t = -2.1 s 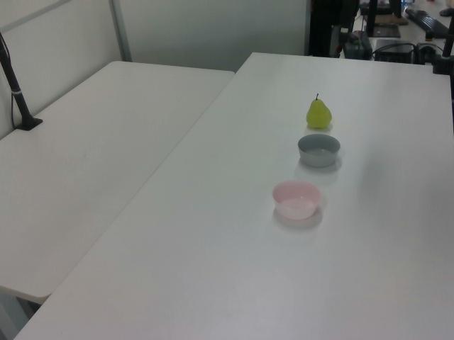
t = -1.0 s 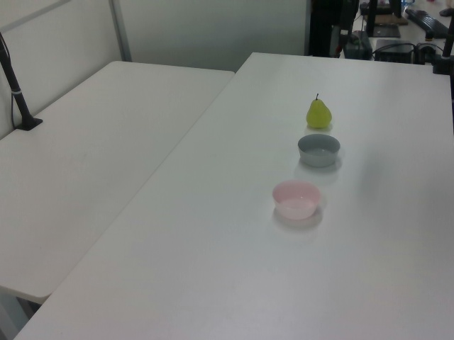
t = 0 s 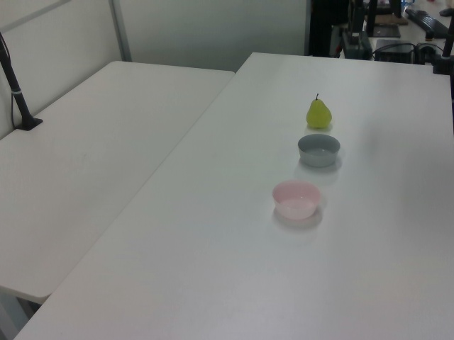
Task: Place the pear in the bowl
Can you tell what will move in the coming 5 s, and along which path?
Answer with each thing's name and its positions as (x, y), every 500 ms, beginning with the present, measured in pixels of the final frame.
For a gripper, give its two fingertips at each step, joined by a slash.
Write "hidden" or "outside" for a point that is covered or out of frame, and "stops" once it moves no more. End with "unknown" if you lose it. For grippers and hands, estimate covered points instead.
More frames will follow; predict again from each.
green pear: (319, 115) (319, 115) (319, 115) (319, 115) (318, 116) (319, 110) (323, 96) (332, 69) (334, 58) (329, 64) (315, 100)
gripper: (352, 31)/(353, 44) (344, 47)/(344, 60) (335, 74)/(329, 86) (330, 94)/(324, 106) (320, 110)/(314, 123) (319, 112)/(314, 122) (325, 95)/(320, 104) (333, 67)/(329, 76) (335, 54)/(333, 63) (332, 62)/(329, 71) (314, 99)/(311, 111)

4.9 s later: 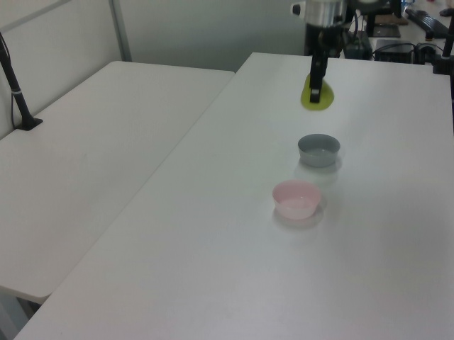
green pear: (317, 93) (306, 137) (294, 170) (294, 186) (297, 193) stops
gripper: (317, 93)/(314, 103) (306, 135)/(304, 148) (293, 169)/(290, 184) (293, 179)/(291, 194) (295, 188)/(293, 204) (294, 177)/(290, 197) (303, 142)/(298, 161) (326, 96)/(317, 112) (347, 62)/(337, 76) (349, 49)/(347, 61) (349, 33)/(346, 44)

